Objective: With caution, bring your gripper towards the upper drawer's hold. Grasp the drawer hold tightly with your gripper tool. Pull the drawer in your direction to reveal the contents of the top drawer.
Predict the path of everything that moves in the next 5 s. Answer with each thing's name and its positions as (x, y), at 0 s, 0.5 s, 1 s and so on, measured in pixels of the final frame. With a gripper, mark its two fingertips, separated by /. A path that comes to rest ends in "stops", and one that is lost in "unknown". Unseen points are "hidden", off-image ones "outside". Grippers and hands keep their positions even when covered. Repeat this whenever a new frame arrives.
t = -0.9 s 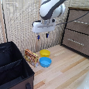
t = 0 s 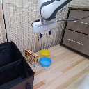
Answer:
gripper: (49, 34)/(42, 37) (52, 33)/(44, 36) (55, 32)/(48, 37) (57, 31)/(51, 37) (58, 29)/(52, 36) (58, 27)/(53, 34) (64, 23)/(60, 31) (71, 20)/(67, 28) (79, 16)/(75, 25) (84, 18)/(80, 26) (88, 18)/(83, 26)

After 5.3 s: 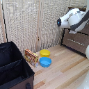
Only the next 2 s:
brown fabric drawer with rope handle: (81, 22) (81, 22) (79, 23) (76, 25) (74, 27)
gripper: (86, 20)/(83, 26) (86, 22)/(85, 24) (81, 23)/(80, 25) (72, 27)/(72, 28) (70, 27)/(70, 29)

